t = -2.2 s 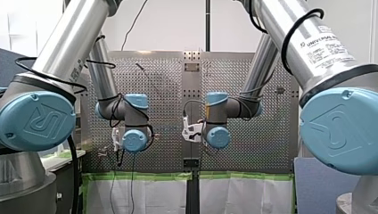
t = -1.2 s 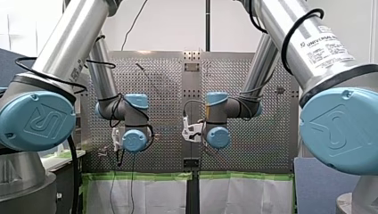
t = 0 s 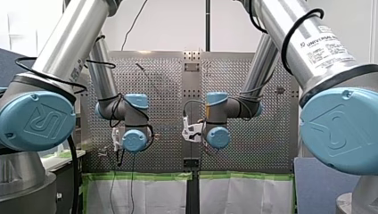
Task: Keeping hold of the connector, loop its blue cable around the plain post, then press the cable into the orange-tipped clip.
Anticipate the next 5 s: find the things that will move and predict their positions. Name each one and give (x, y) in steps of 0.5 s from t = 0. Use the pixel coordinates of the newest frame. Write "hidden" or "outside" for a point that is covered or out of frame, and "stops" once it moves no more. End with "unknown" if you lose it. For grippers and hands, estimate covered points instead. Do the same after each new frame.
blue cable with connector: (133, 171) (133, 171) (133, 171) (133, 171) (133, 171) (133, 171) (133, 171) (131, 171) (126, 171) (123, 168) (125, 158)
robot's left gripper: (148, 131) (148, 131) (148, 131) (148, 131) (148, 131) (148, 131) (148, 131) (147, 131) (137, 137) (137, 134) (138, 115)
robot's right gripper: (203, 126) (203, 126) (203, 126) (203, 126) (203, 126) (203, 126) (203, 126) (202, 128) (200, 146) (200, 143) (198, 122)

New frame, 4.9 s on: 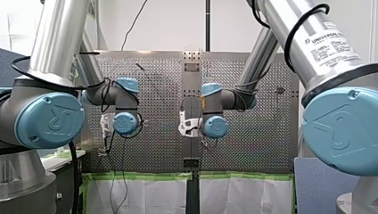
blue cable with connector: (124, 161) (128, 146) (127, 136) (126, 127) (123, 119) (116, 114) (112, 112) (116, 115) (119, 118) (126, 121) (131, 122)
robot's left gripper: (137, 120) (140, 97) (140, 74) (135, 52) (132, 53) (126, 47) (119, 58) (121, 65) (124, 76) (128, 78) (128, 80)
robot's right gripper: (199, 127) (198, 97) (198, 67) (194, 66) (190, 59) (190, 56) (188, 58) (189, 62) (190, 73) (189, 88) (187, 102)

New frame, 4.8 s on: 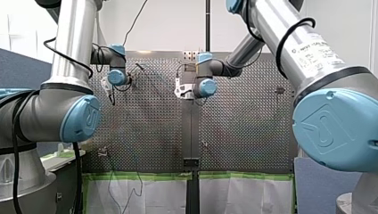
blue cable with connector: (130, 122) (133, 122) (137, 125) (140, 127) (142, 129) (145, 128) (148, 127) (150, 124) (151, 122) (151, 120) (150, 117)
robot's left gripper: (128, 79) (129, 82) (130, 87) stops
robot's right gripper: (188, 94) (188, 116) (193, 131) (196, 154) (204, 170) (213, 190) (223, 212) (228, 200) (231, 192) (229, 177) (226, 156)

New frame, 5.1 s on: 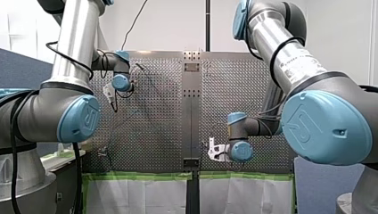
robot's left gripper: (130, 87) (130, 87) (130, 87) (130, 87) (131, 88) (127, 93) (129, 95) (126, 90) (126, 92) (124, 91) (122, 95)
robot's right gripper: (227, 154) (227, 134) (227, 144) (227, 149) (225, 150) (226, 154) stops

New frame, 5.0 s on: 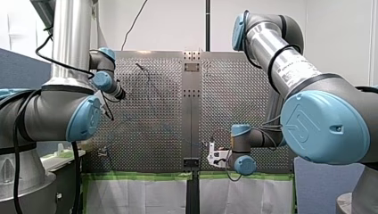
blue cable with connector: (148, 119) (146, 120) (145, 121) (144, 121) (144, 122) stops
robot's left gripper: (122, 95) (122, 104) (122, 116) (121, 124) (122, 127) (124, 125) (125, 129) (124, 137) (121, 143) (119, 149) (120, 138)

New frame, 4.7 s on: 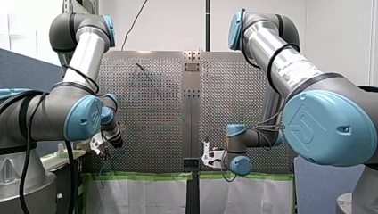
robot's left gripper: (120, 147) (119, 130) (114, 129) (105, 122) (110, 116) (117, 112) (125, 109) (130, 104) (131, 99) (125, 89) (120, 72)

